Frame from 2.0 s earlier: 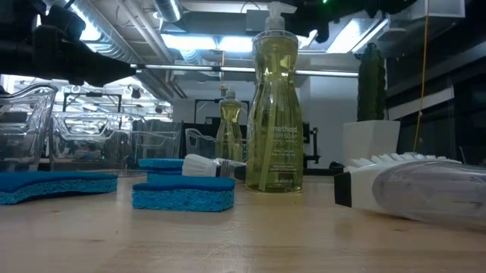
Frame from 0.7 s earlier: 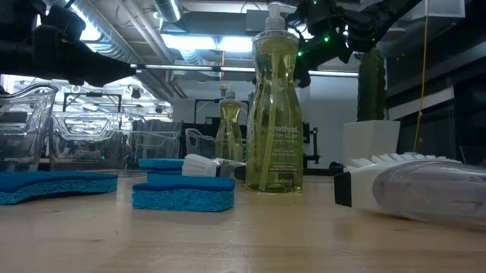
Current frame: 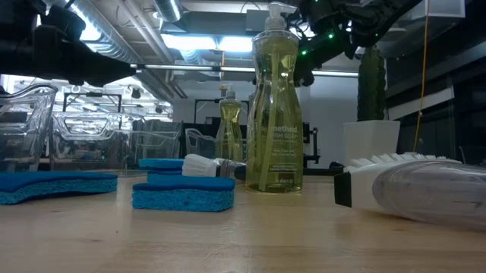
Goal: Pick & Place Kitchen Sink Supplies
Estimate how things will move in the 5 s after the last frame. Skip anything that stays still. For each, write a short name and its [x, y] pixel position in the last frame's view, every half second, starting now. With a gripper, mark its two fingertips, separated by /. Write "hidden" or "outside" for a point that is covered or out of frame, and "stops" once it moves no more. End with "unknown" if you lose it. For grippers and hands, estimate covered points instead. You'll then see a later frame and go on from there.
yellow dish soap bottle: [275, 106] [275, 106] [275, 106] [274, 106] [270, 106] [268, 102] [259, 89] [239, 64] [224, 51] [224, 89] [226, 114]
robot's right gripper: [254, 84]/[268, 87] [275, 65]/[284, 73] [305, 53]/[300, 71] [298, 19]/[286, 43] [260, 19]/[251, 42] [257, 28]/[253, 37] [247, 2]/[244, 11] outside outside/[229, 3] [222, 39]/[225, 42] [220, 63]/[224, 65]

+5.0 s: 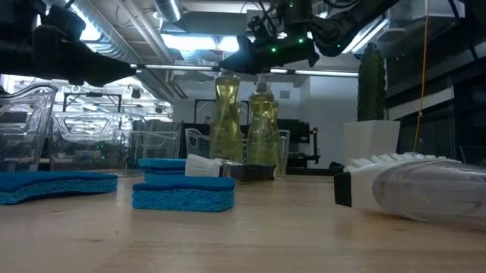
yellow dish soap bottle: [226, 114] [226, 127] stops
robot's right gripper: [220, 63]/[224, 65] [221, 66]/[229, 70] [219, 63]/[227, 68] [218, 60]/[225, 66] [218, 59]/[226, 64] [220, 60]/[228, 66] [211, 59]/[211, 62] [244, 92]/[233, 90] [239, 127]/[228, 118] [242, 128]/[229, 119] [252, 172]/[236, 161]

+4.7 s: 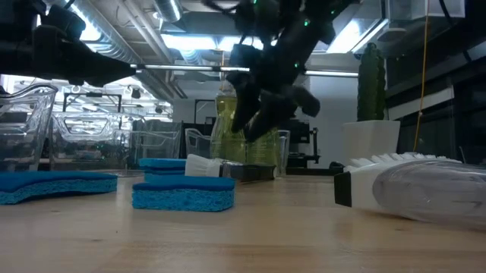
black-handled dish brush: [229, 169] [227, 169] [225, 169] [224, 169] [224, 169] [234, 168] [228, 135] [193, 58] [151, 13] [101, 9] [108, 10]
robot's right gripper: [247, 143]/[233, 134] [249, 175]/[235, 164] [247, 174]/[232, 165] [238, 130]/[231, 131] [243, 165]/[233, 159] [235, 187]/[226, 180] [248, 157]/[244, 157] [180, 52]/[181, 55] outside outside outside

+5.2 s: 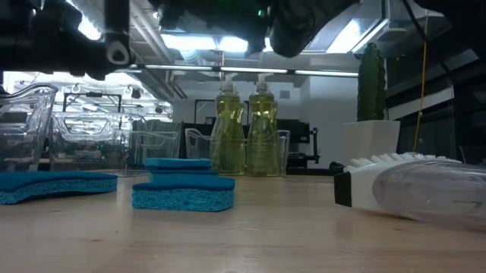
black-handled dish brush: [117, 11] [134, 19] [133, 20] [132, 19] [139, 17] [145, 17] [149, 14] [68, 8] hidden hidden [46, 6]
robot's left gripper: [134, 56]/[128, 50] [131, 47]/[121, 34] [131, 35]/[110, 19] [139, 30]/[119, 13] [149, 31]/[139, 19] [158, 34]/[156, 29] [158, 33]/[160, 27] [113, 15]/[110, 1] outside outside outside
robot's right gripper: outside outside outside/[126, 3] outside outside outside [147, 6]/[155, 20] [149, 37]/[154, 67] outside outside outside

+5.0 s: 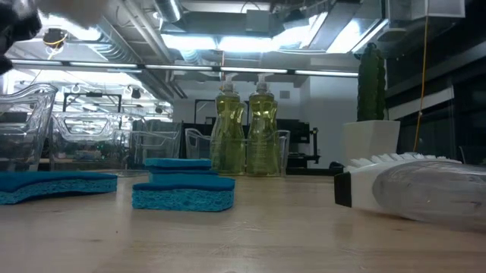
black-handled dish brush: [46, 6] [49, 17] [44, 64] [40, 74] [35, 79] [32, 76] [33, 75] [35, 76] [38, 77] stops
robot's left gripper: outside outside outside outside outside outside outside outside outside outside [123, 4]/[122, 1]
robot's right gripper: outside outside outside outside outside outside outside outside outside [382, 51]/[392, 71] [458, 111]/[463, 113]

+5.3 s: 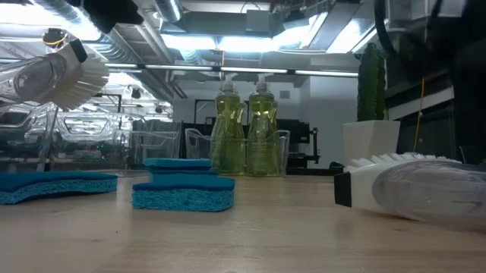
black-handled dish brush: hidden hidden hidden hidden [279, 32] [259, 25] [234, 17] [213, 14] [166, 12] [87, 8] [27, 14]
robot's left gripper: [141, 19]/[135, 9] [156, 44]/[153, 31] [159, 45]/[156, 33] [161, 45]/[160, 35] [180, 9]/outside outside outside outside outside outside [26, 42]/[10, 25]
robot's right gripper: outside outside/[484, 184] outside [418, 160]/[421, 161] [270, 31]/[274, 38] outside outside outside outside outside outside

